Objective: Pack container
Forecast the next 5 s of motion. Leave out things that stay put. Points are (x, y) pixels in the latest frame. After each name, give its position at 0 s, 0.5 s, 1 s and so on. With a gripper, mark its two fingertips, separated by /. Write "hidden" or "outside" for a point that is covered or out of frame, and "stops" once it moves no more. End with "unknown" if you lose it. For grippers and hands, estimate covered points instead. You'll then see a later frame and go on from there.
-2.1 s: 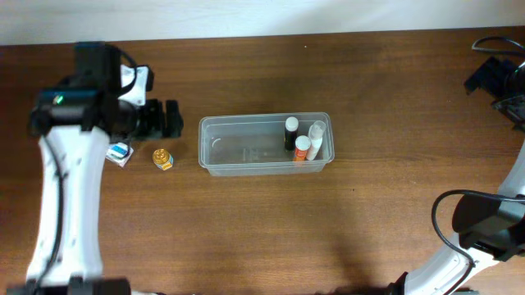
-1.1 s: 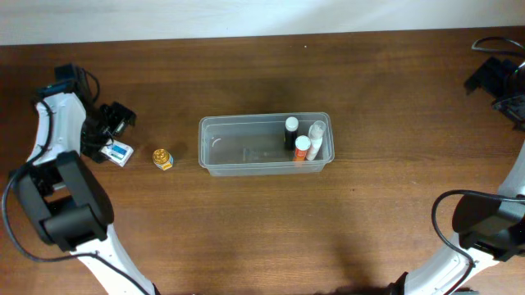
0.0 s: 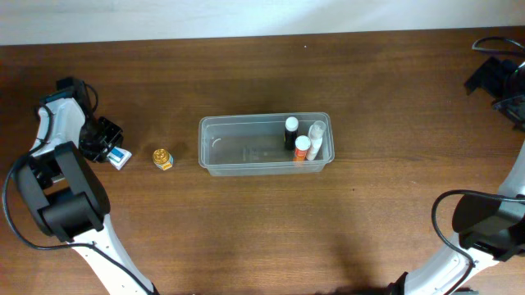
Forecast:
white and blue Panadol box: (113, 153) (116, 157) (122, 128) (150, 79) (184, 100) (219, 122) (242, 136) (247, 138) (250, 138) (250, 139) (249, 144)
robot's left gripper: (111, 161)/(120, 151) (116, 164)/(125, 155) (125, 134)/(134, 126) (156, 88)/(166, 84) (220, 102)/(231, 108) (231, 120)/(240, 129) (236, 141)/(242, 151) (243, 138)/(246, 148) (245, 135)/(247, 146) (245, 139)/(248, 150) (245, 140)/(248, 155)

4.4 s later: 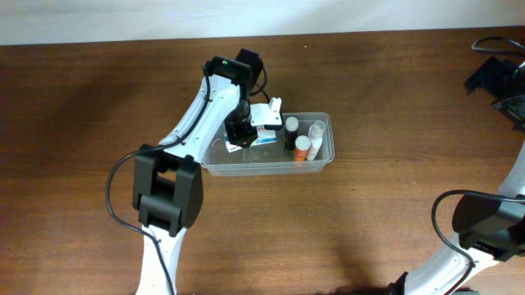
robot's left gripper: (245, 137)/(248, 148) (245, 140)/(248, 154) (245, 140)/(248, 155) (248, 123)/(253, 138) (212, 91)/(245, 113) (147, 97)/(190, 97) (128, 142)/(168, 138) (140, 155)/(177, 151) (152, 162)/(183, 160) (155, 168)/(179, 166) (160, 166)/(173, 166)

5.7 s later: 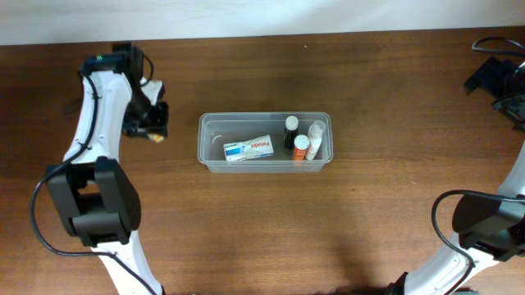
small gold-lidded jar: (155, 132) (195, 111) (209, 123) (220, 136) hidden hidden hidden hidden (224, 138) stops
robot's left gripper: (153, 135)/(167, 134) (195, 115)/(209, 118) (207, 123)/(222, 129) (215, 141)/(228, 145) (218, 144)/(232, 146) (218, 141)/(231, 143) (218, 138)/(231, 140) (217, 137)/(232, 139) (216, 137)/(233, 139) (213, 139)/(235, 141) (214, 117)/(241, 120)

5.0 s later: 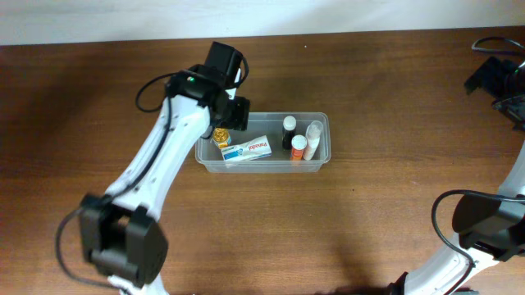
robot's left gripper: (213, 117)/(242, 121) (202, 144)/(246, 150) (188, 149)/(233, 158) (159, 123)/(204, 133) (147, 166)/(191, 174) (138, 174)/(185, 182) (142, 180)/(187, 188) (147, 185)/(190, 192) stops
robot's right gripper: (470, 93)/(509, 123) (470, 93)/(509, 123) (470, 93)/(509, 123) (470, 93)/(509, 123) (470, 93)/(509, 123) (470, 93)/(509, 123) (470, 93)/(509, 123) (470, 93)/(509, 123) (470, 93)/(509, 123) (470, 93)/(509, 123) (464, 80)/(508, 111)

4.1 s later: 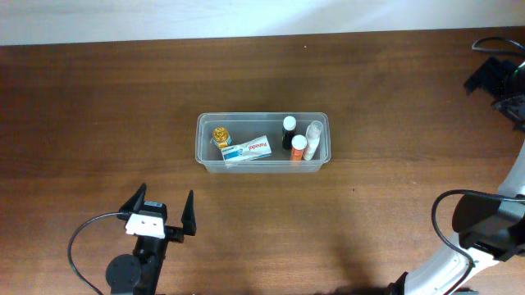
robot's right gripper: (470, 93)/(509, 123) (470, 93)/(509, 123) (461, 79)/(508, 110) (445, 83)/(495, 107) (408, 127)/(458, 131) (376, 167)/(423, 159) (369, 174)/(414, 166) (362, 179)/(404, 171) (358, 183)/(400, 175) stops

